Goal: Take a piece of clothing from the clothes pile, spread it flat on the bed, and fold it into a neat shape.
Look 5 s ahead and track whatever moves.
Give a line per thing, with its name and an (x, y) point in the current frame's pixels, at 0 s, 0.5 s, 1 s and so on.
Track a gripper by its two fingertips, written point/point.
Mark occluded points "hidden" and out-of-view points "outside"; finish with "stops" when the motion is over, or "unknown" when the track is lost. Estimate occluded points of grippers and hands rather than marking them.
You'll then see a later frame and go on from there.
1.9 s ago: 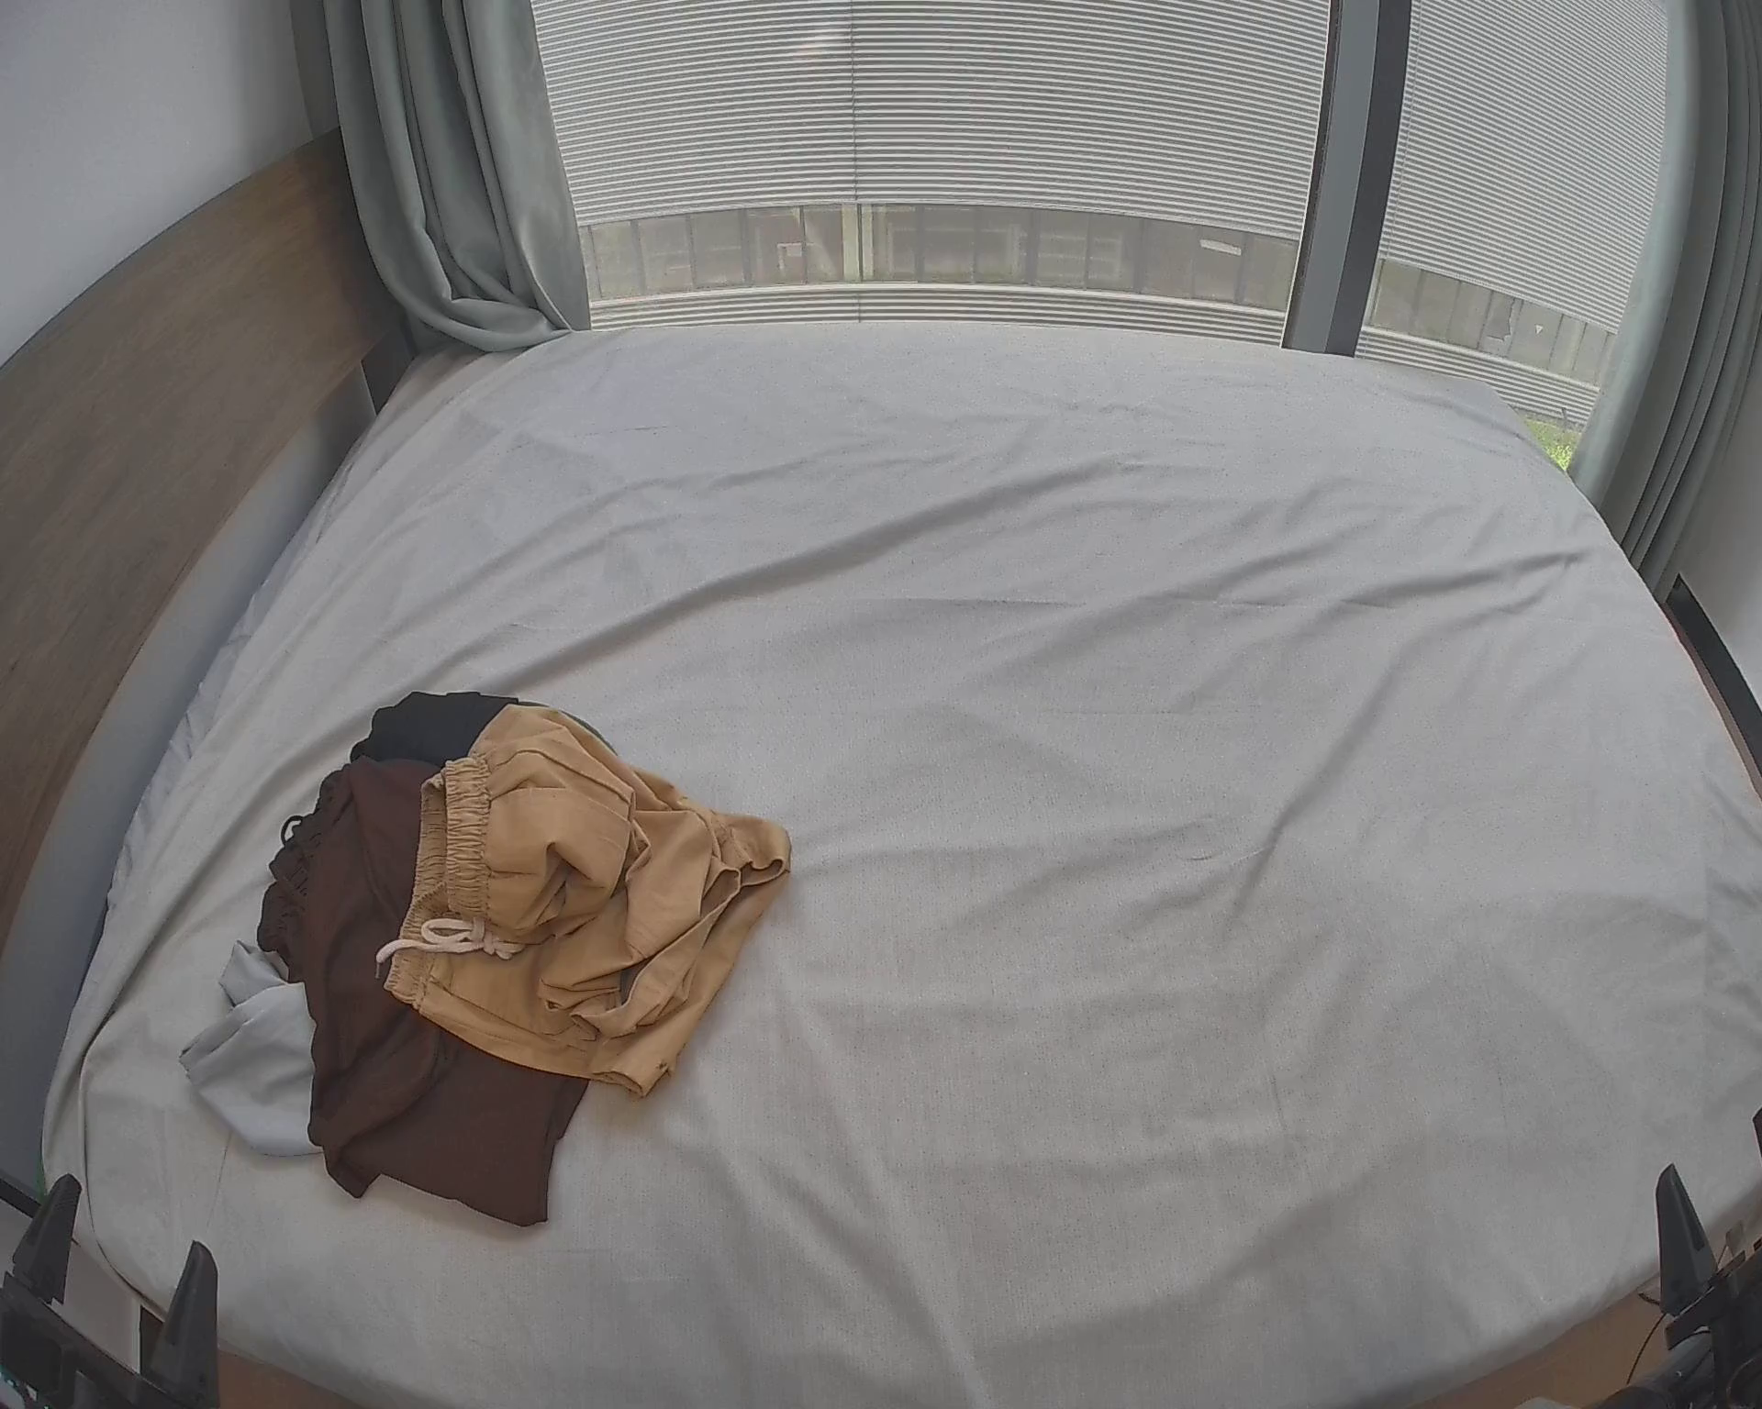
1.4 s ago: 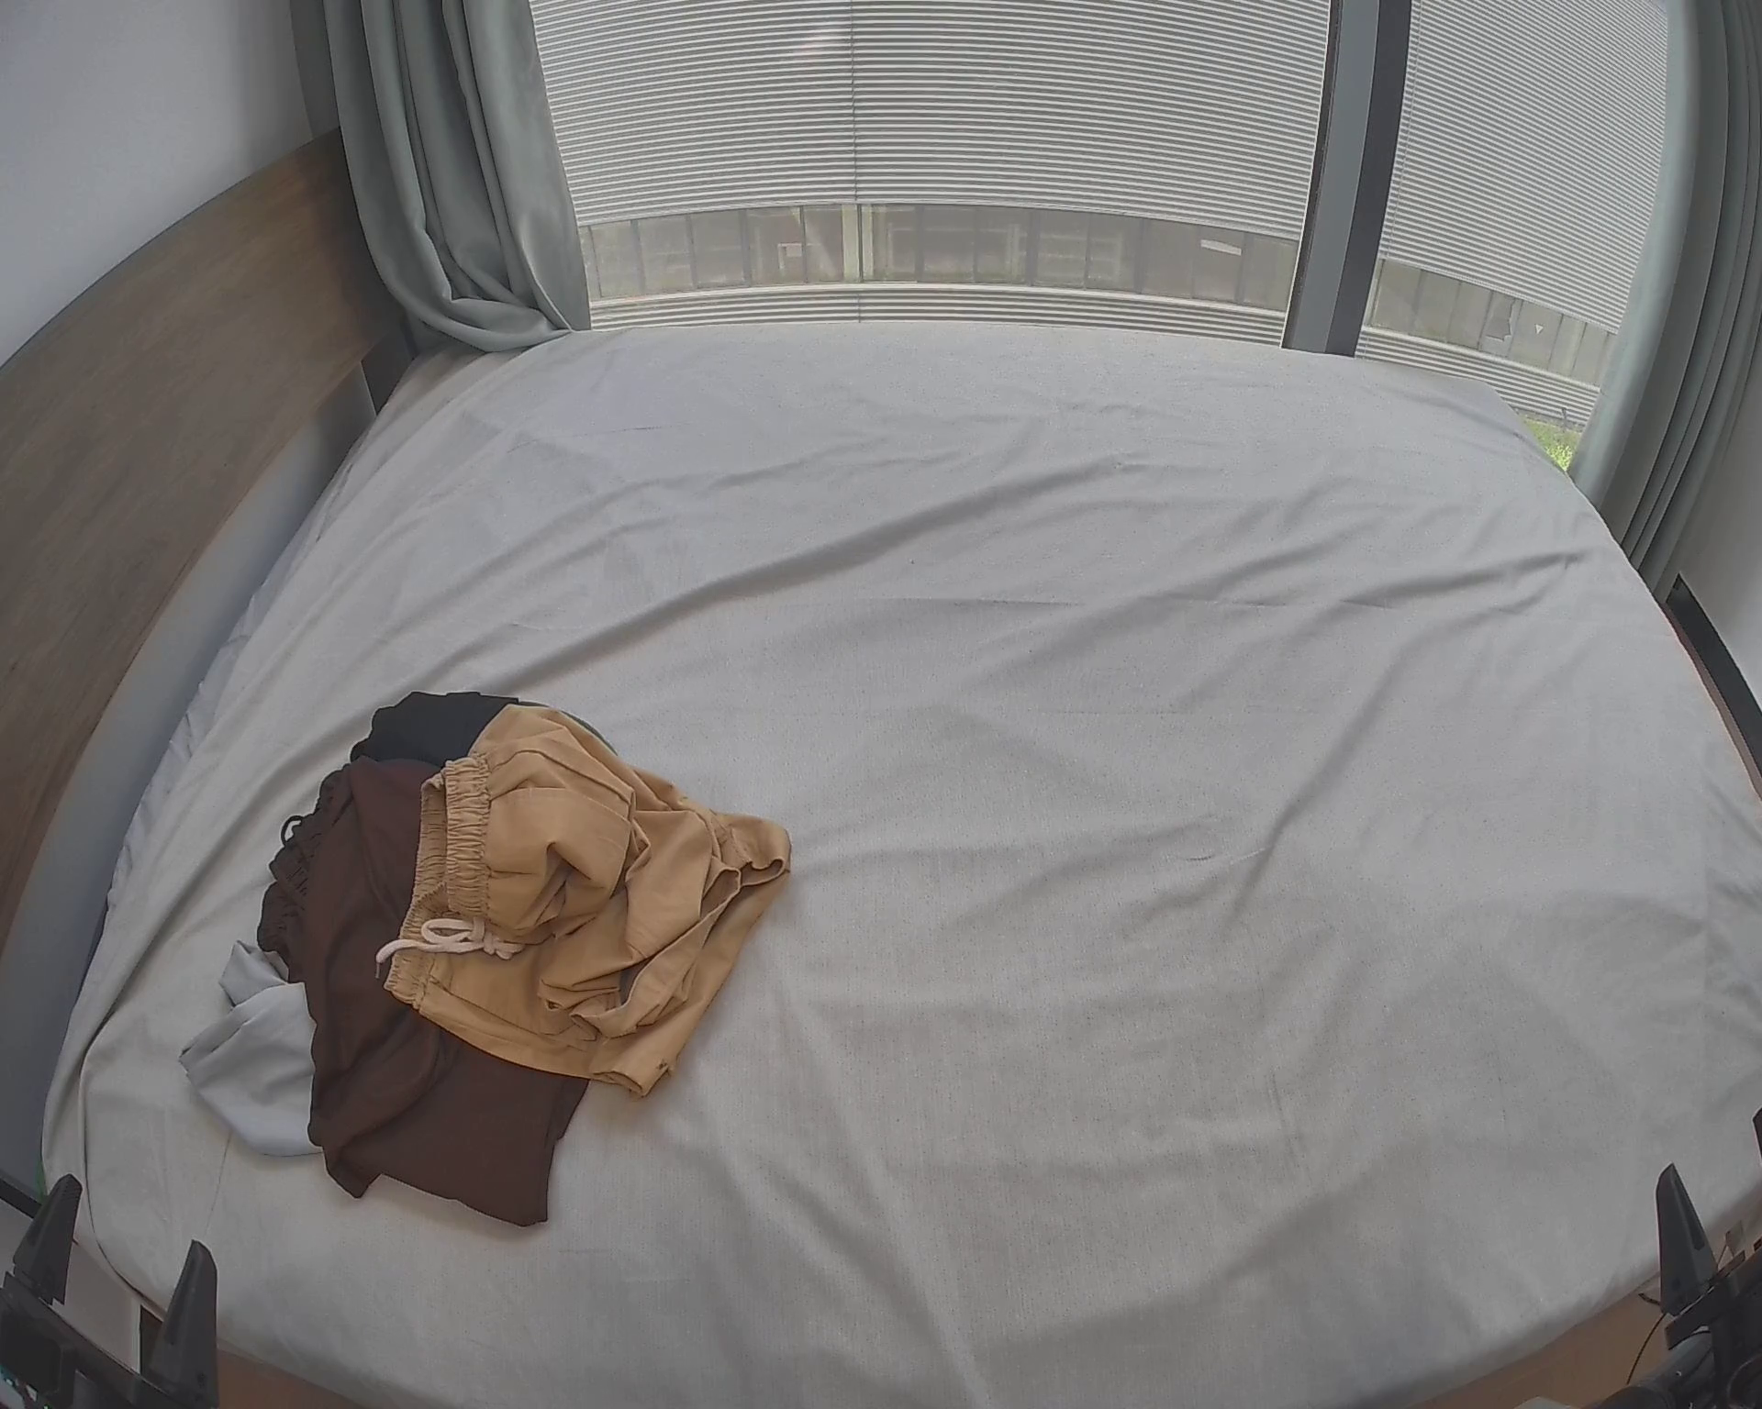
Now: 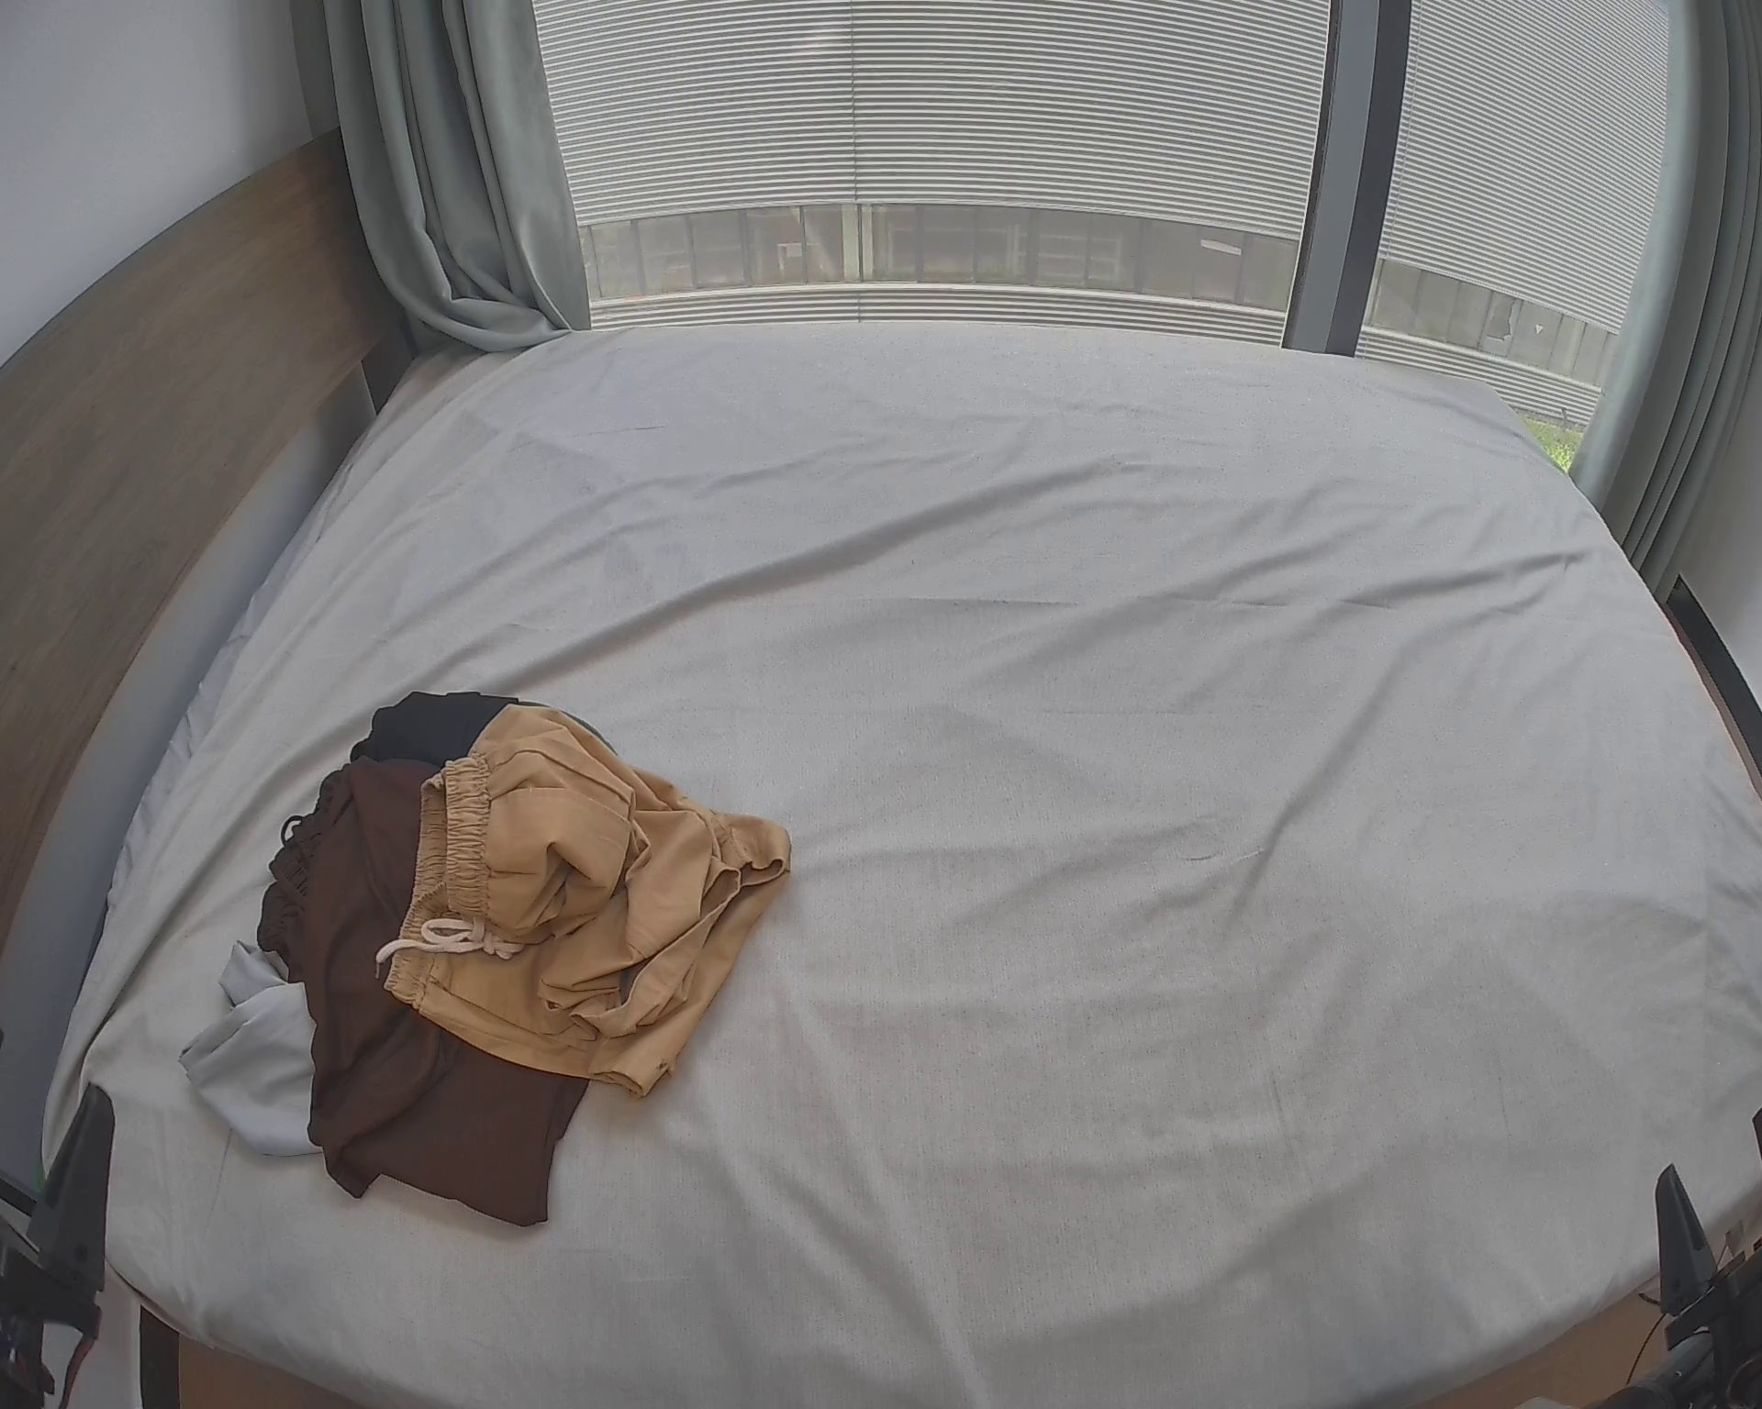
robot's left gripper: outside/(96, 1092) (109, 853)/(209, 877) (274, 779)/(389, 767) (321, 758)/(427, 730) (367, 773)/(460, 728) (397, 806)/(481, 756) (415, 820)/(497, 770) (426, 815)/(506, 764) (447, 801)/(527, 753) (468, 790)/(545, 739) (512, 778)/(516, 775)

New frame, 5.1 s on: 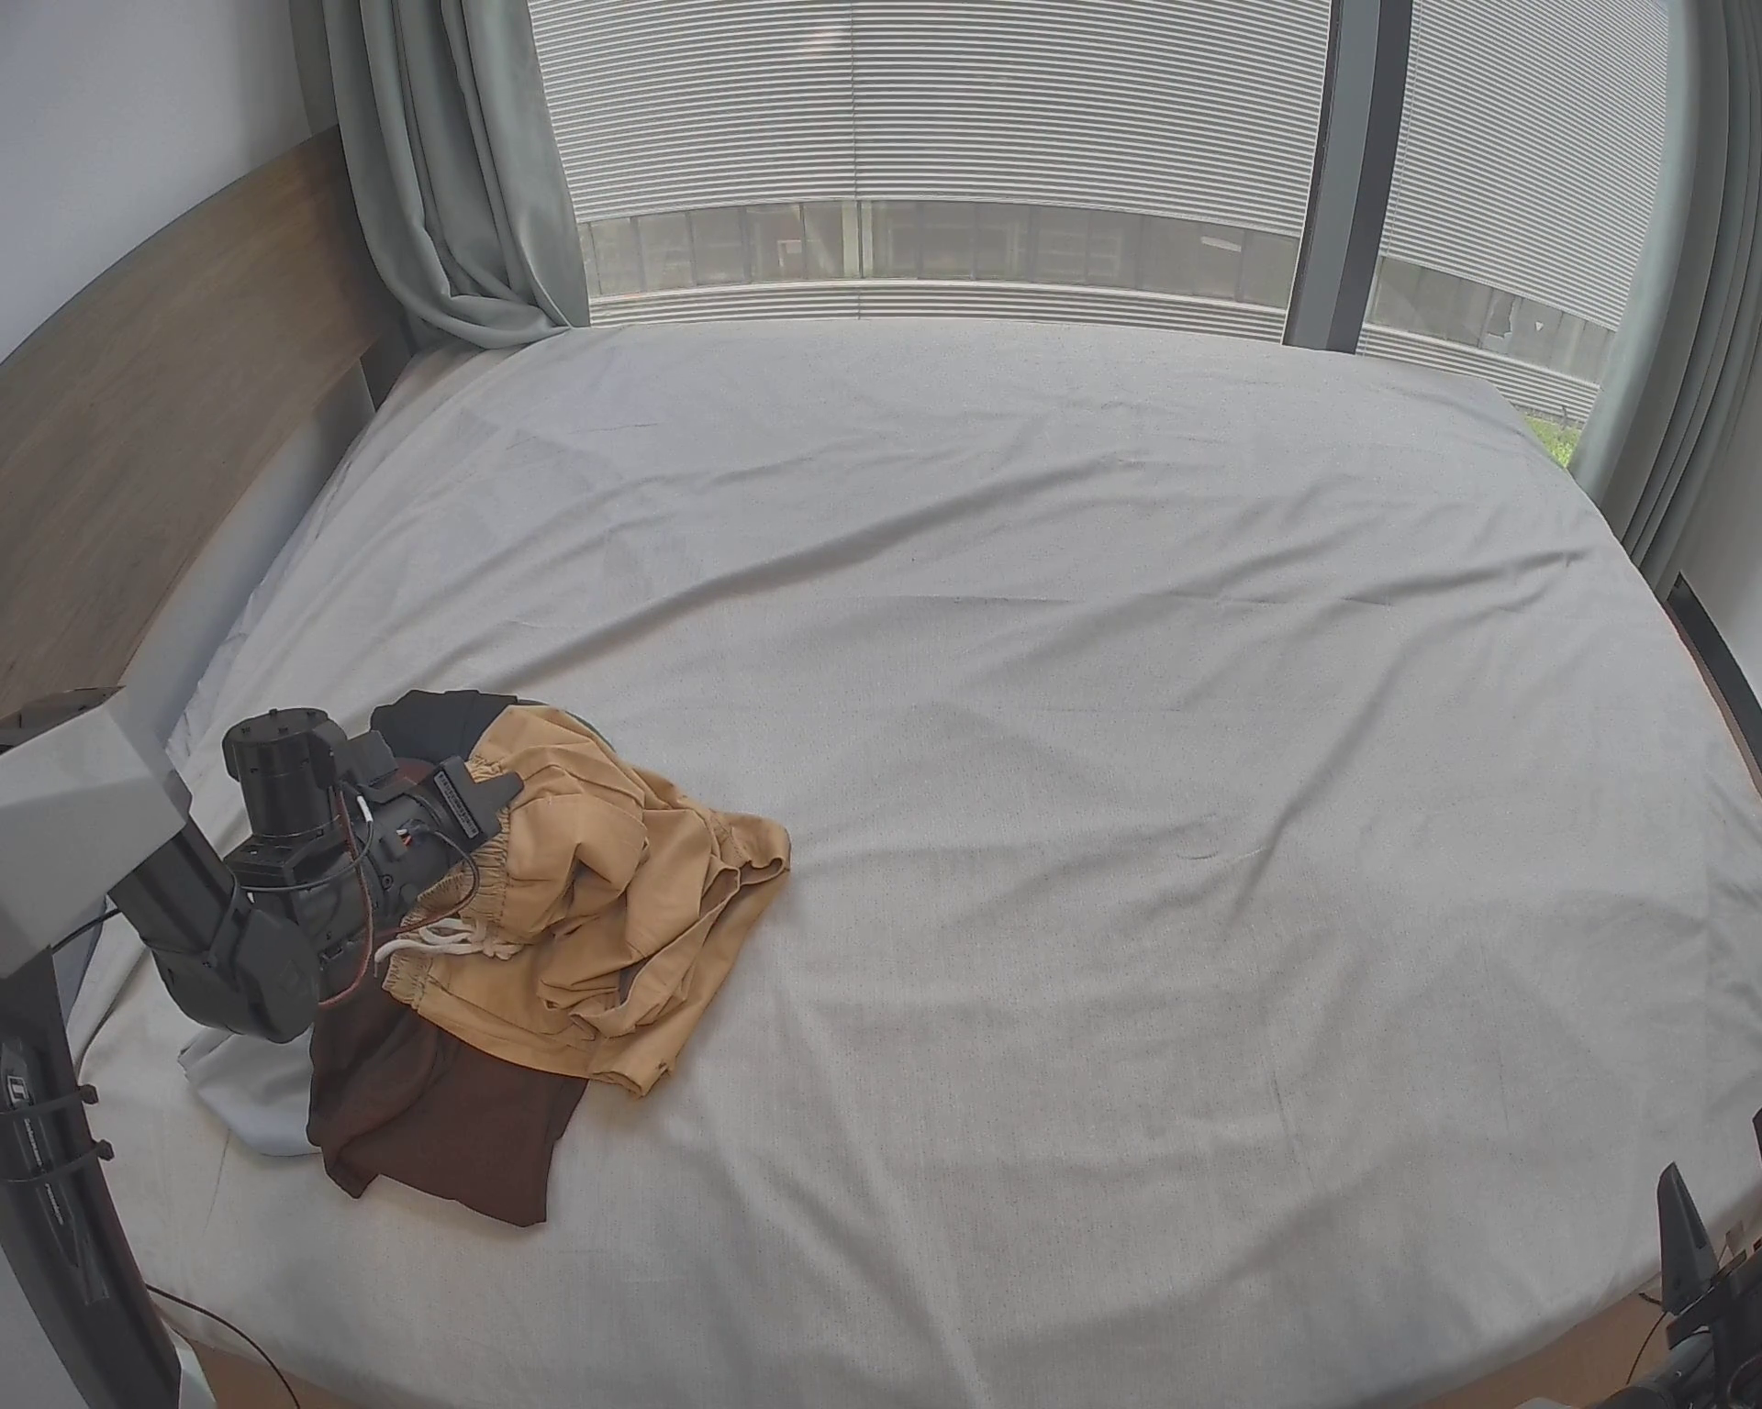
tan drawstring shorts: (581, 903) (581, 900) (585, 898) (593, 899) (625, 895) (679, 887) (741, 889) (798, 878) (908, 900) (1023, 925) (1130, 925)
robot's left gripper: (512, 782)/(517, 779) (501, 771)/(504, 766) (483, 721)/(484, 713) (502, 690)/(503, 682) (496, 709)/(496, 701) (568, 607)/(567, 597) (660, 615)/(659, 605) (754, 575)/(753, 563) (908, 553)/(906, 540) (1121, 568)/(1122, 555) (1260, 529)/(1260, 515)

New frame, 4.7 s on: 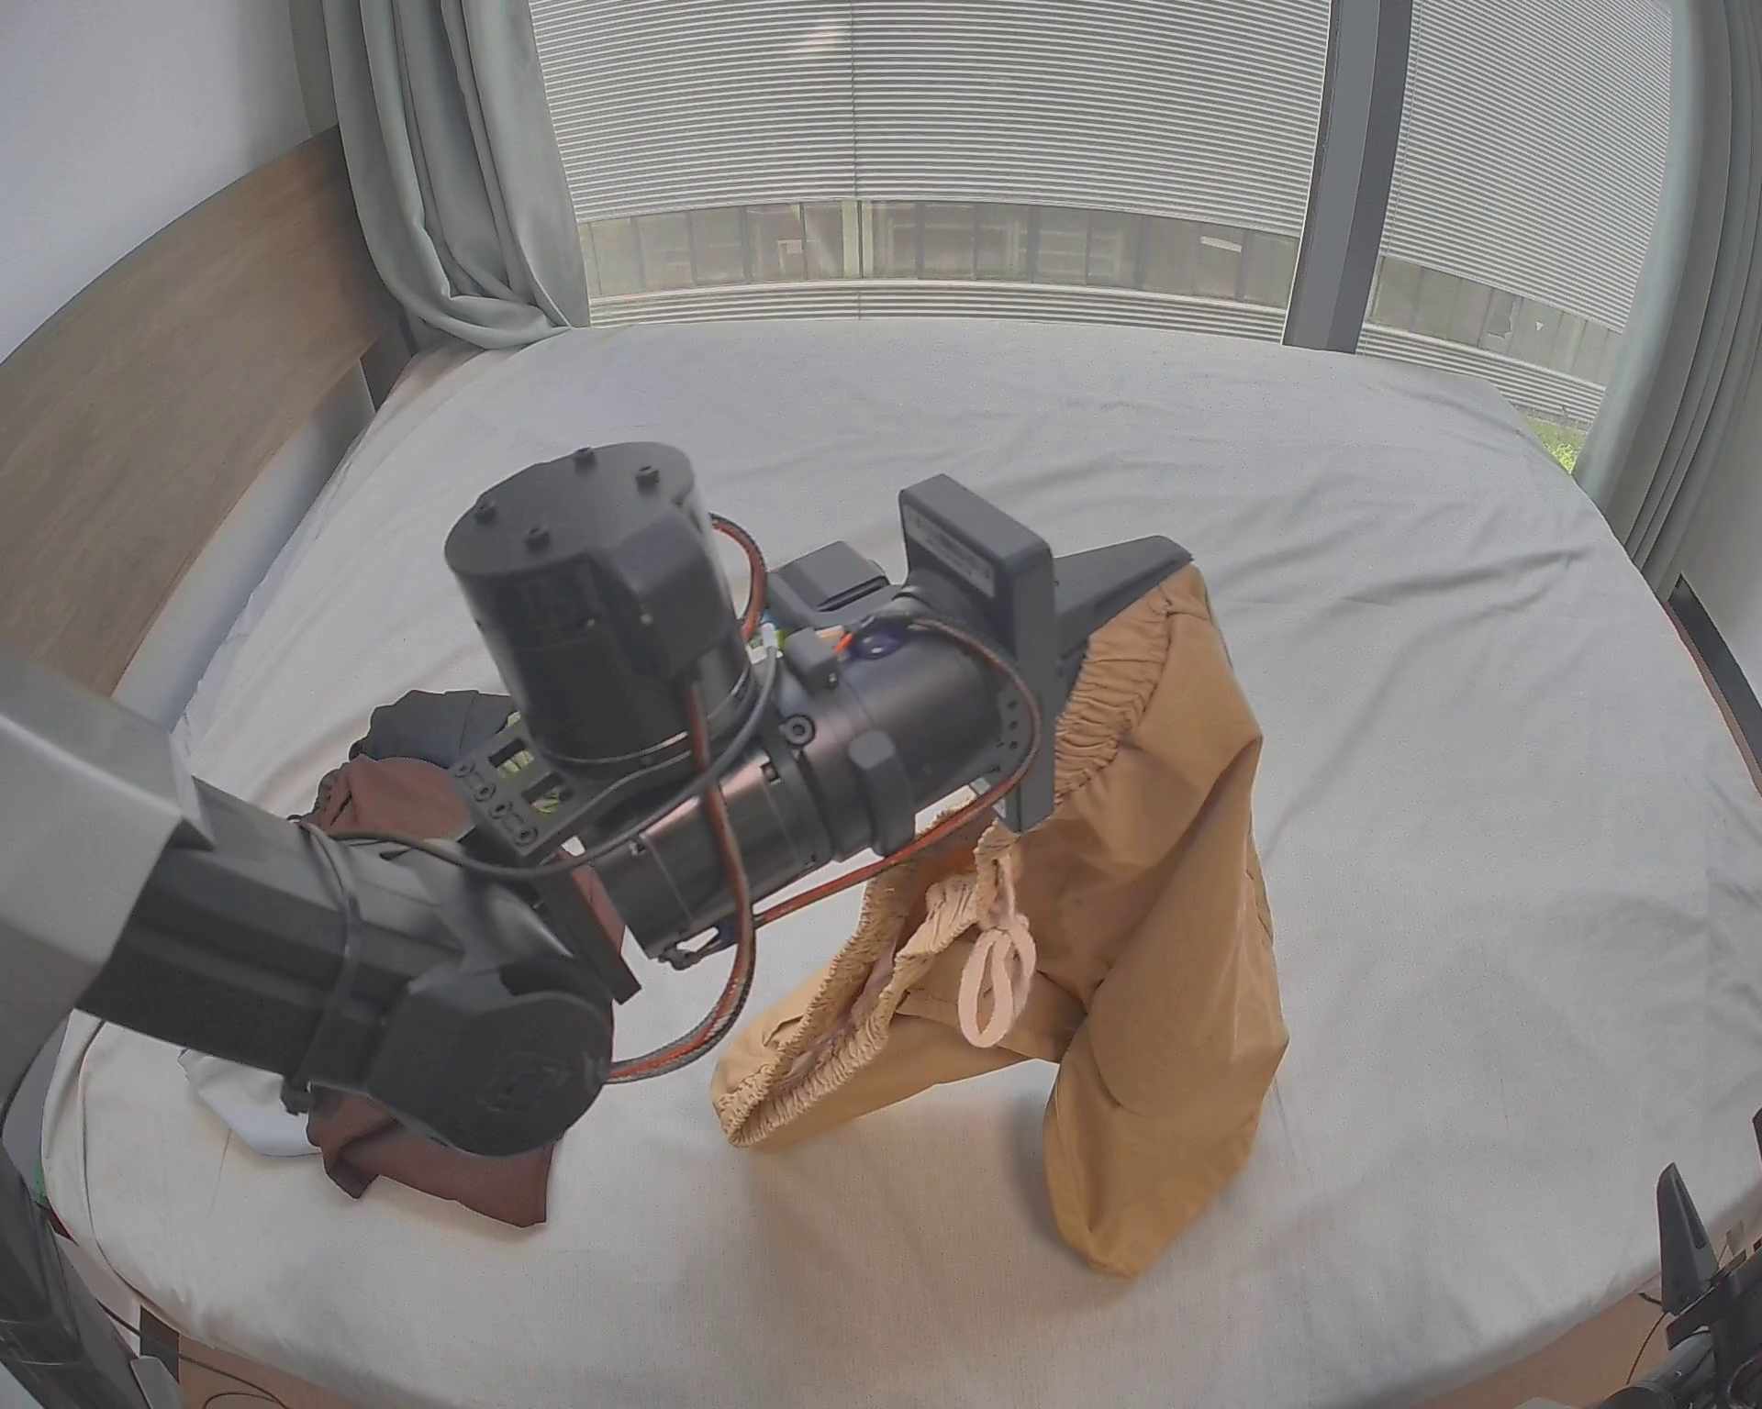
tan drawstring shorts: (1068, 936) (1170, 918) (1175, 906) (1088, 898) (1013, 911) (956, 949) (938, 969) (934, 973) (932, 972) stops
robot's left gripper: (1175, 561)/(1177, 548) (1304, 521)/(1304, 507) (1308, 521)/(1308, 508) (1050, 601)/(1051, 590) (787, 677)/(788, 669) (683, 866)/(686, 863) (646, 947)/(652, 949) (640, 968)/(645, 970) (641, 962)/(647, 964) (637, 938)/(642, 939) (630, 897)/(635, 898)
robot's right gripper: (1675, 1160)/(1760, 1108) (1676, 1160)/(1760, 1108) (1676, 1160)/(1760, 1108) (1676, 1160)/(1760, 1109) (1676, 1160)/outside (1675, 1161)/(1760, 1108) (1674, 1161)/(1760, 1108) (1674, 1162)/(1760, 1108) outside outside (1613, 528)/(1675, 578)

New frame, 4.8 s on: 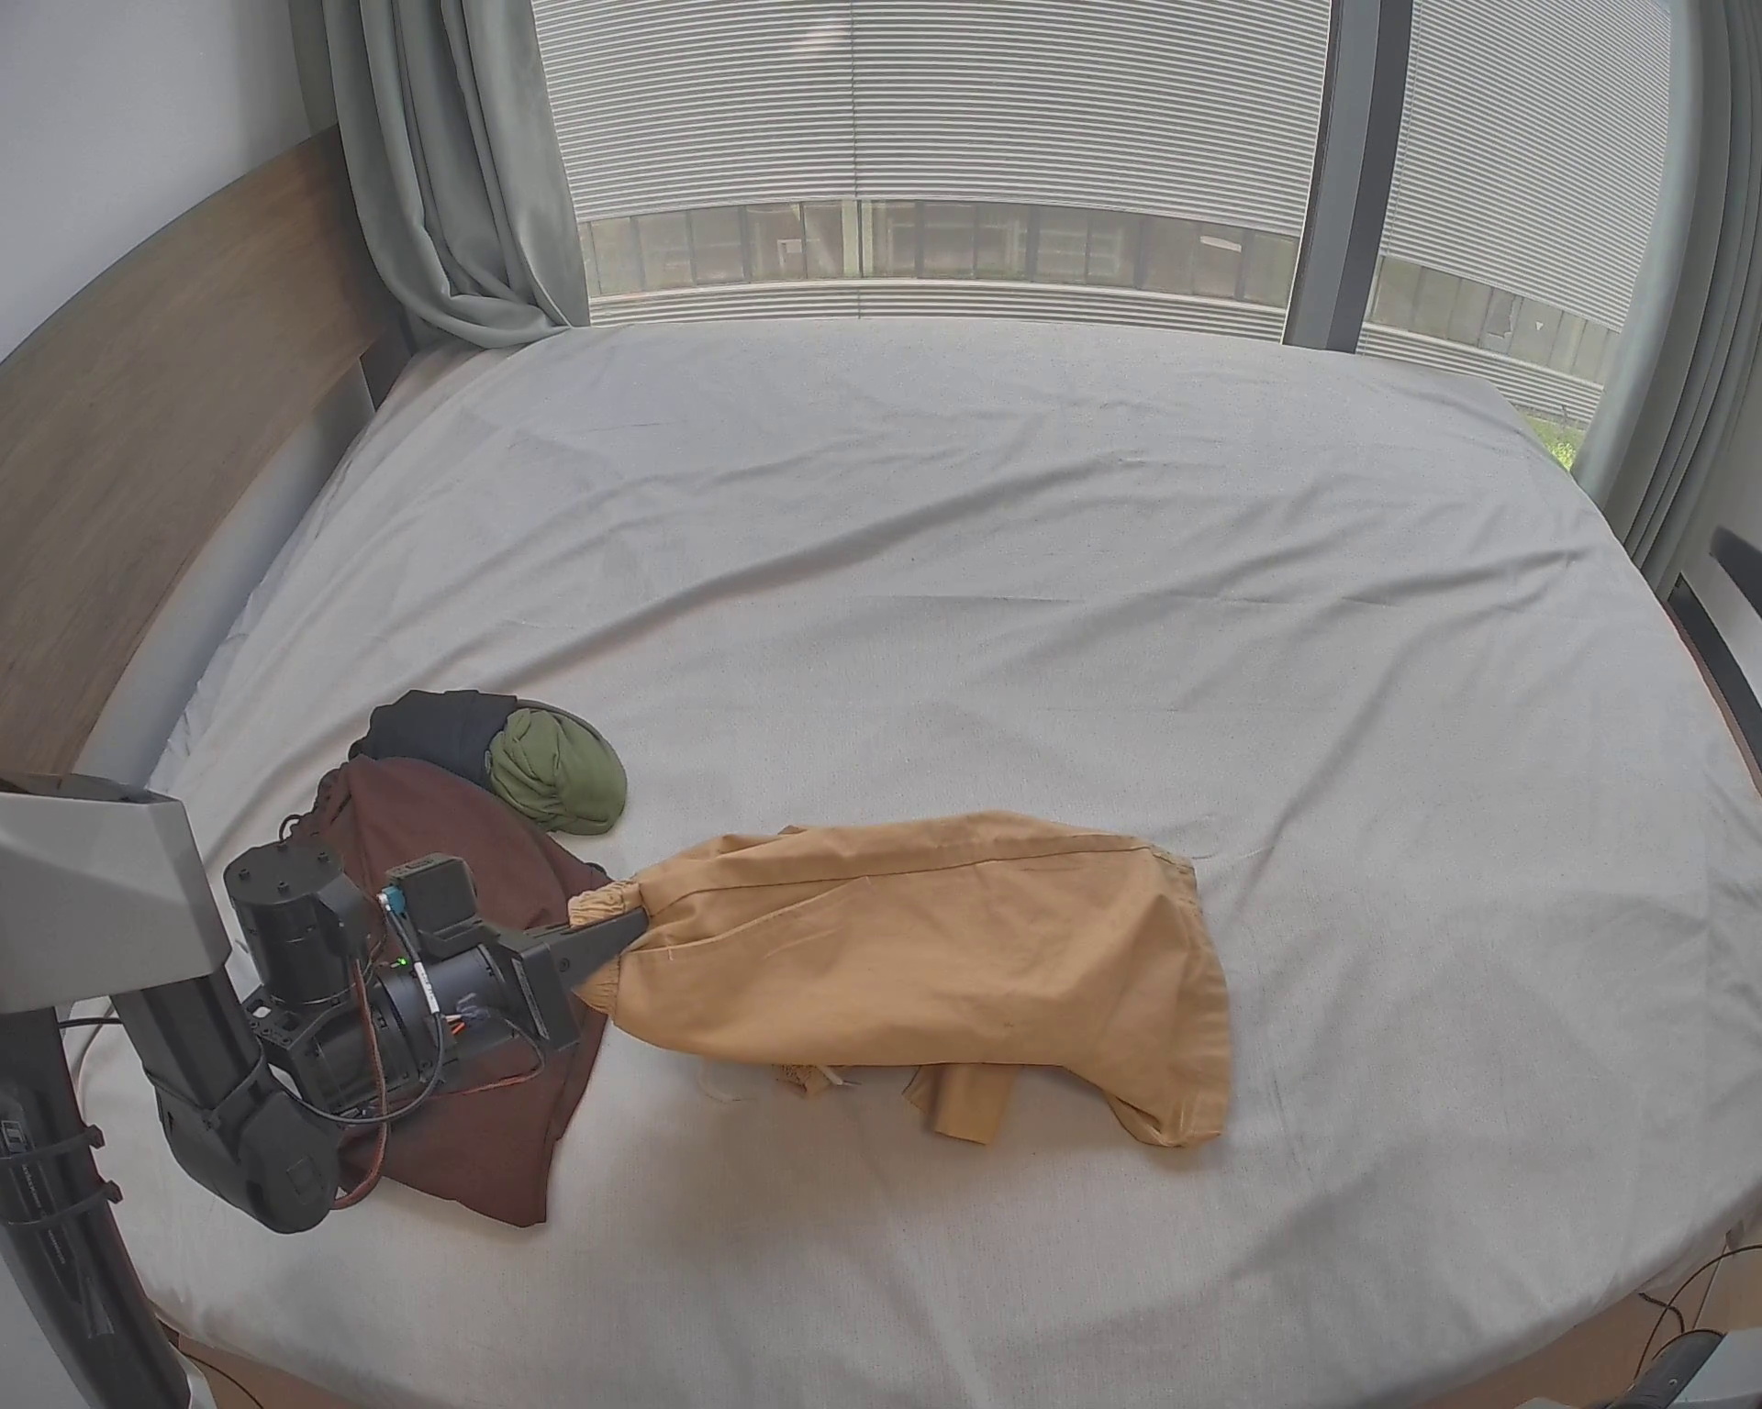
robot's left gripper: (636, 913)/(641, 914) (622, 887)/(627, 888) (619, 892)/(624, 893) (621, 892)/(626, 893) (622, 891)/(628, 892) (620, 885)/(626, 886) (622, 884)/(627, 885) (622, 884)/(627, 885) (618, 887)/(624, 888) (611, 888)/(616, 888) (589, 881)/(594, 882)
robot's right gripper: (1718, 522)/outside (1485, 625)/(1561, 663) (1381, 672)/(1465, 707) (1289, 758)/(1367, 799) (1235, 857)/(1306, 905) (1204, 935)/(1274, 978) (1176, 967)/(1243, 1013) (1148, 991)/(1215, 1036) (1179, 1027)/(1181, 1029) (1142, 1134)/(1145, 1135) (1146, 1197)/(1150, 1197)

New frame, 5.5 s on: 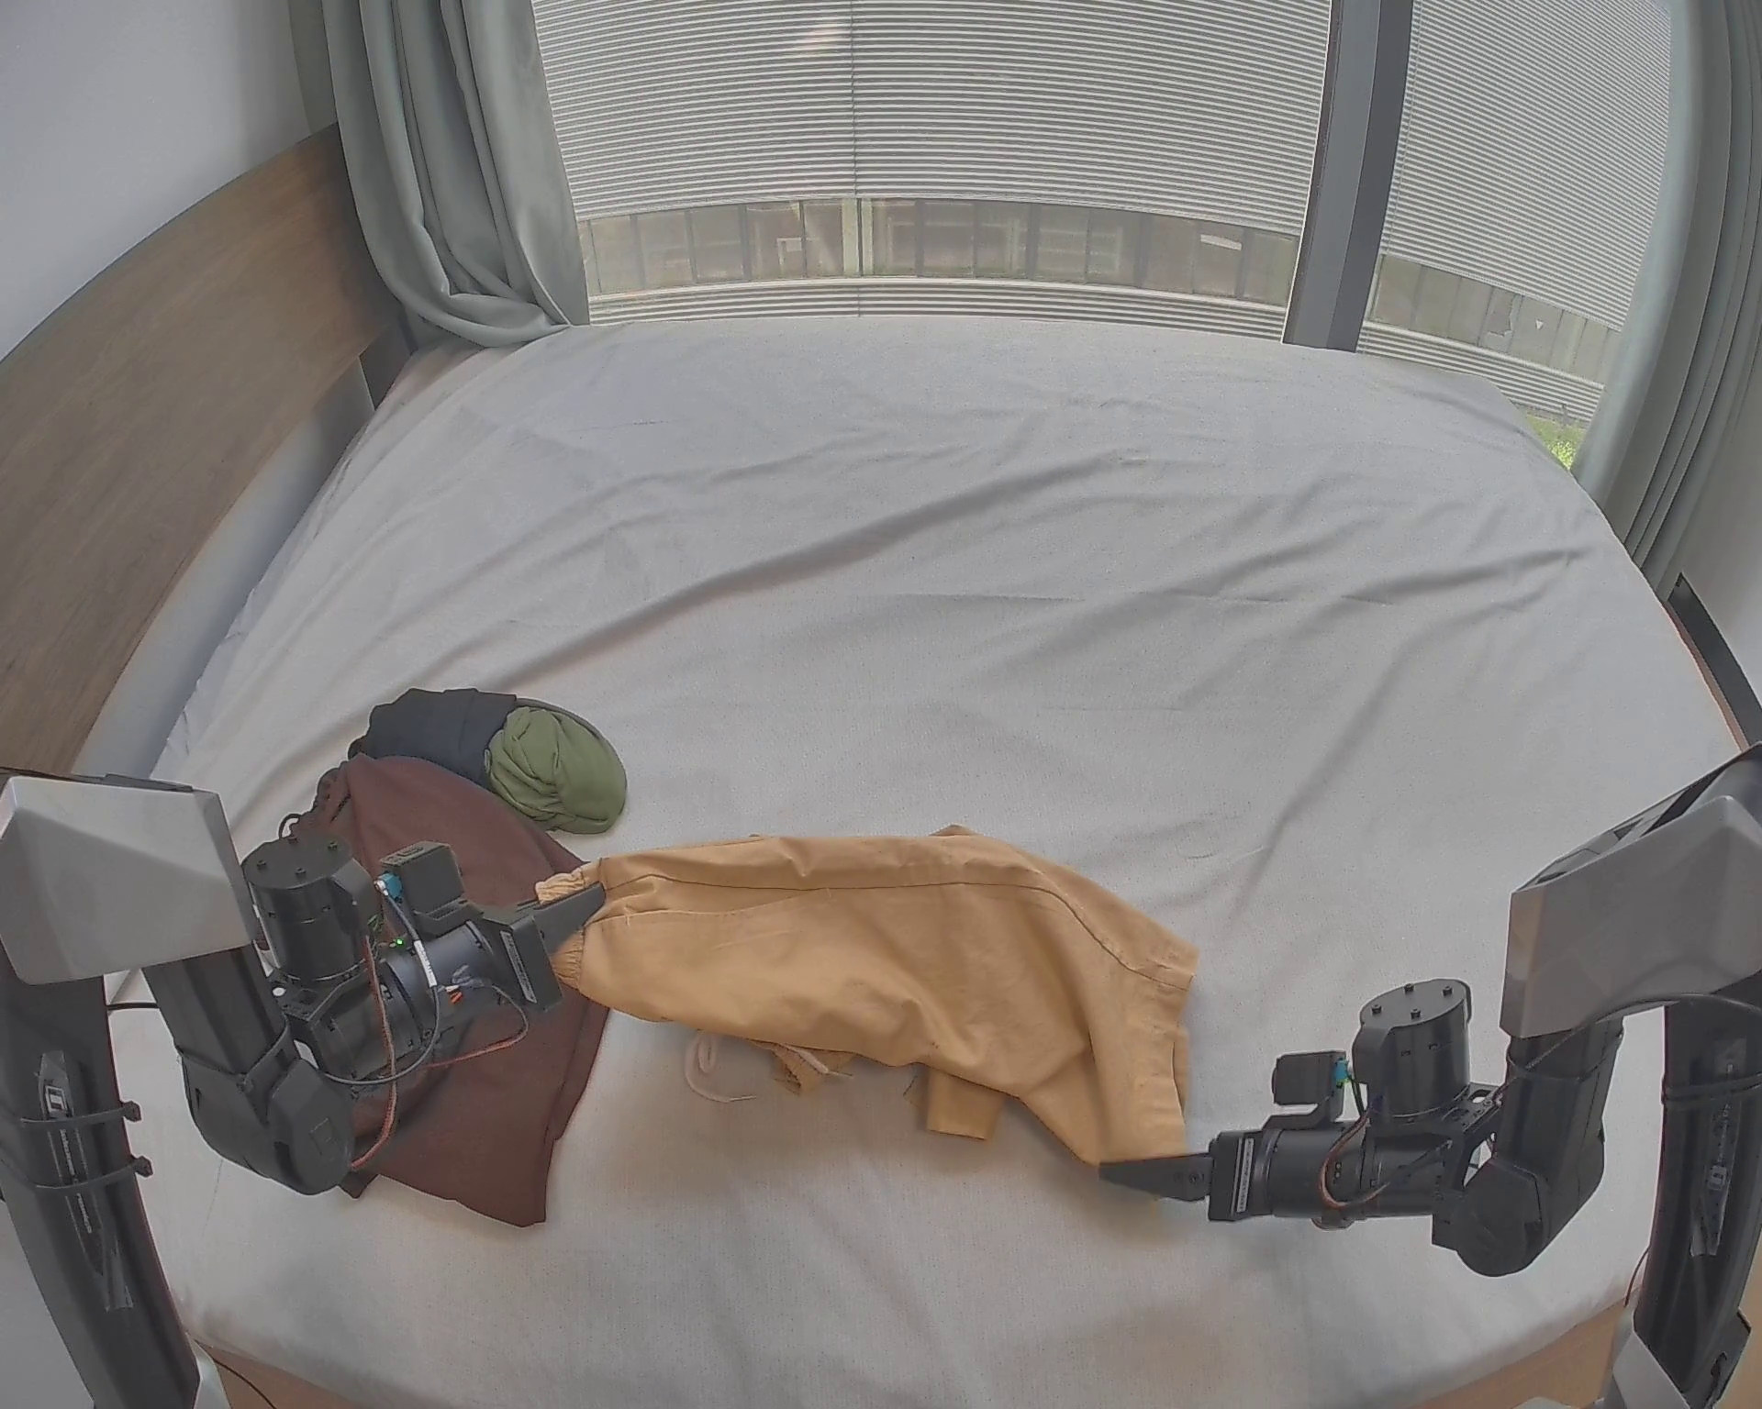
robot's right gripper: (1108, 1169)/(1179, 1161) (1147, 995)/(1218, 1012) (1124, 956)/(1194, 976) (1106, 918)/(1167, 947) (1093, 928)/(1152, 959) (1105, 945)/(1137, 961) (1137, 951)/(1140, 953) (1153, 930)/(1155, 932) (1124, 908)/(1168, 942) (1094, 916)/(1142, 949) (1123, 936)/(1125, 938)

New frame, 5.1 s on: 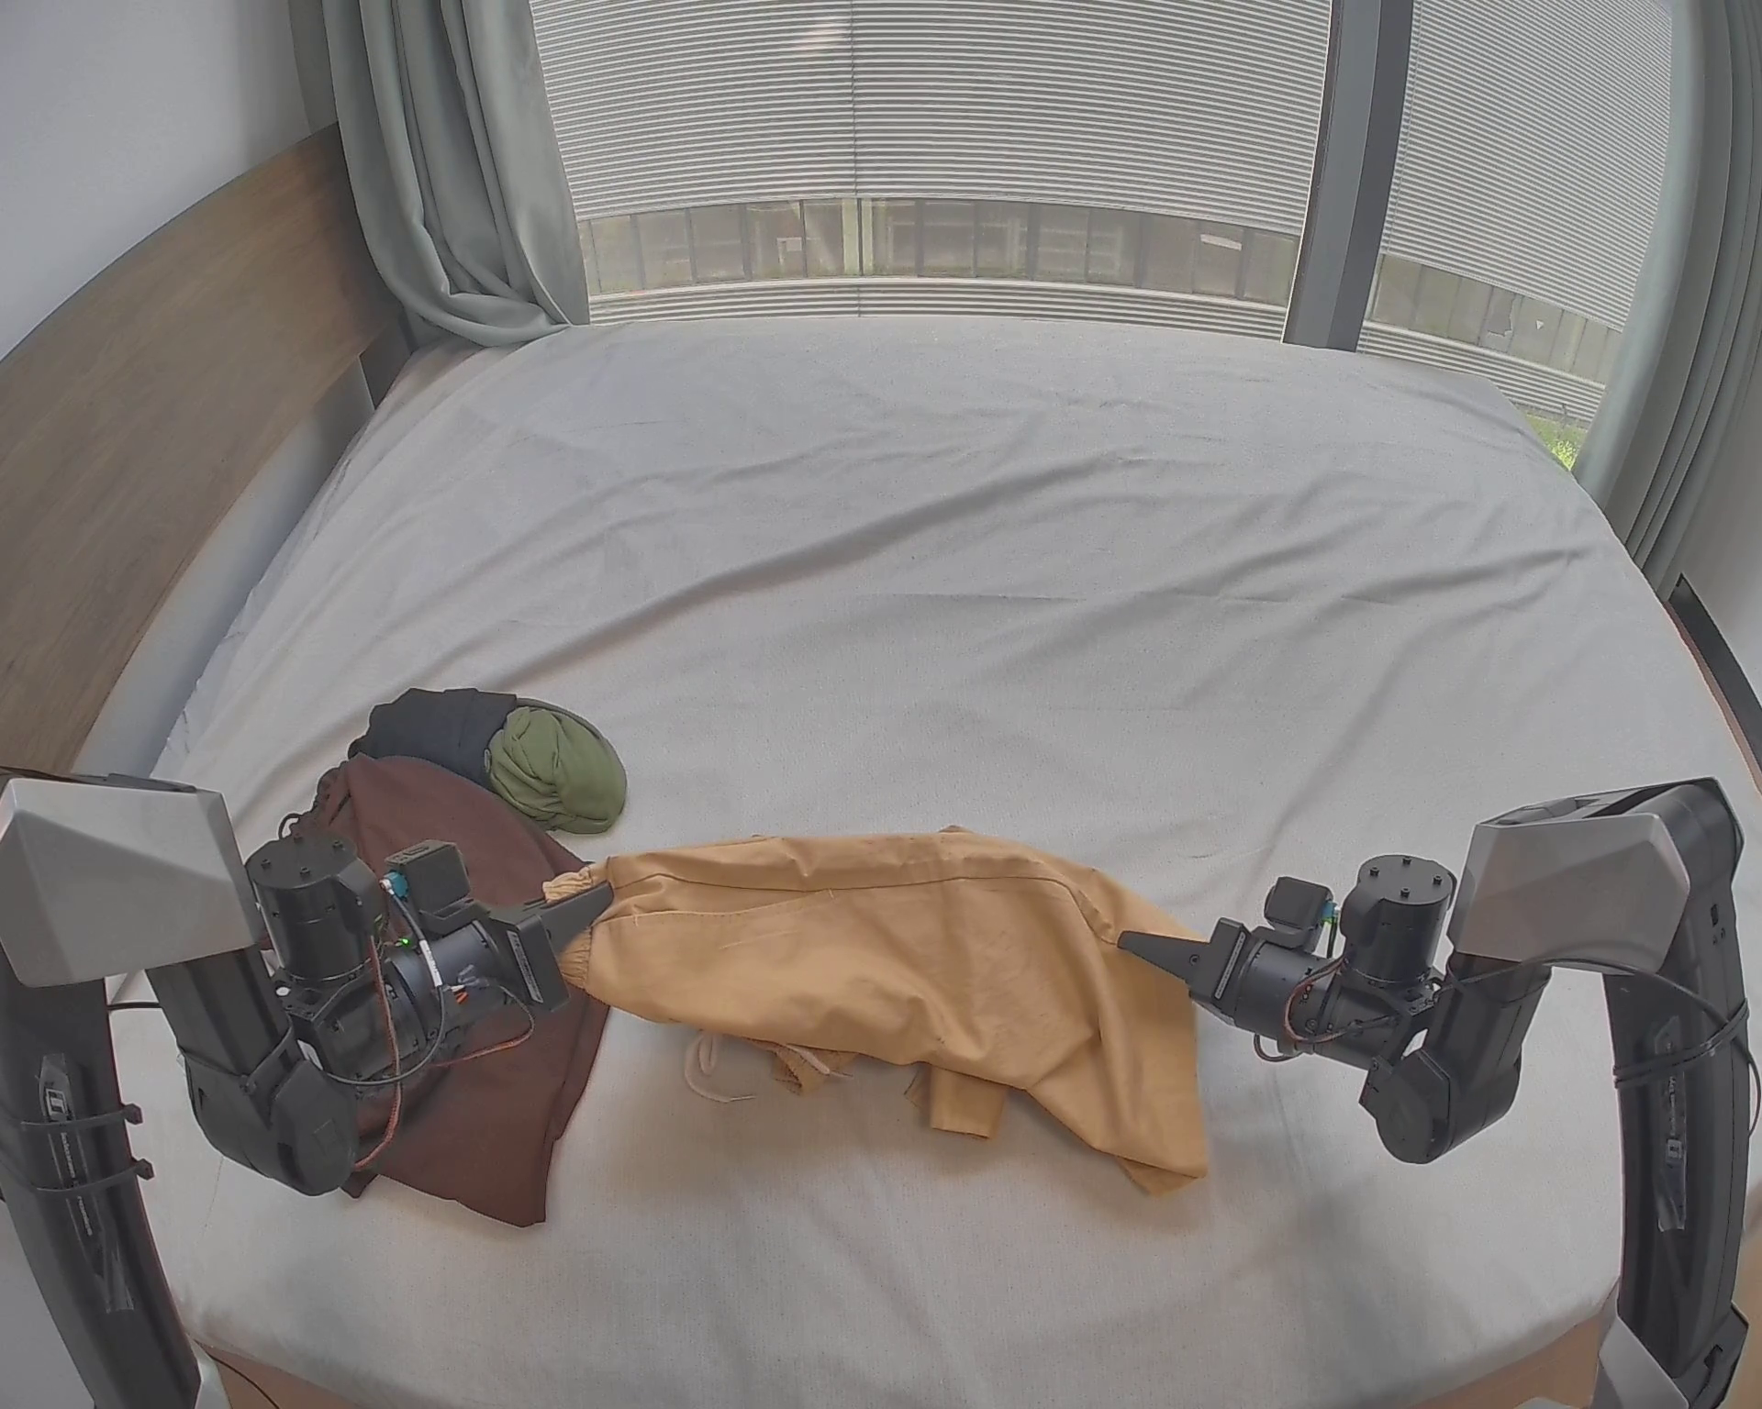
tan drawstring shorts: (908, 974) (906, 960) (903, 947) (921, 905) (938, 864) (950, 824) (940, 800) (943, 810) (942, 807) (939, 801) (931, 787)
robot's left gripper: (600, 887)/(606, 888) (579, 848)/(584, 849) (570, 834)/(576, 835) (591, 810)/(596, 812) (586, 781)/(591, 782) (564, 702)/(569, 703) (509, 624)/(514, 623) (518, 666)/(523, 666) (547, 708)/(552, 708) (572, 675)/(578, 675) (603, 641)/(608, 640)
robot's right gripper: (1126, 933)/(1128, 935) (1149, 889)/(1151, 890) (1167, 865)/(1170, 867) (1214, 805)/(1216, 807) (1259, 730)/(1261, 732) (1314, 660)/(1315, 662) (1364, 627)/(1365, 629) (1377, 625)/(1377, 627) (1374, 645)/(1375, 647) (1342, 626)/(1343, 629) (1306, 619)/(1308, 621)

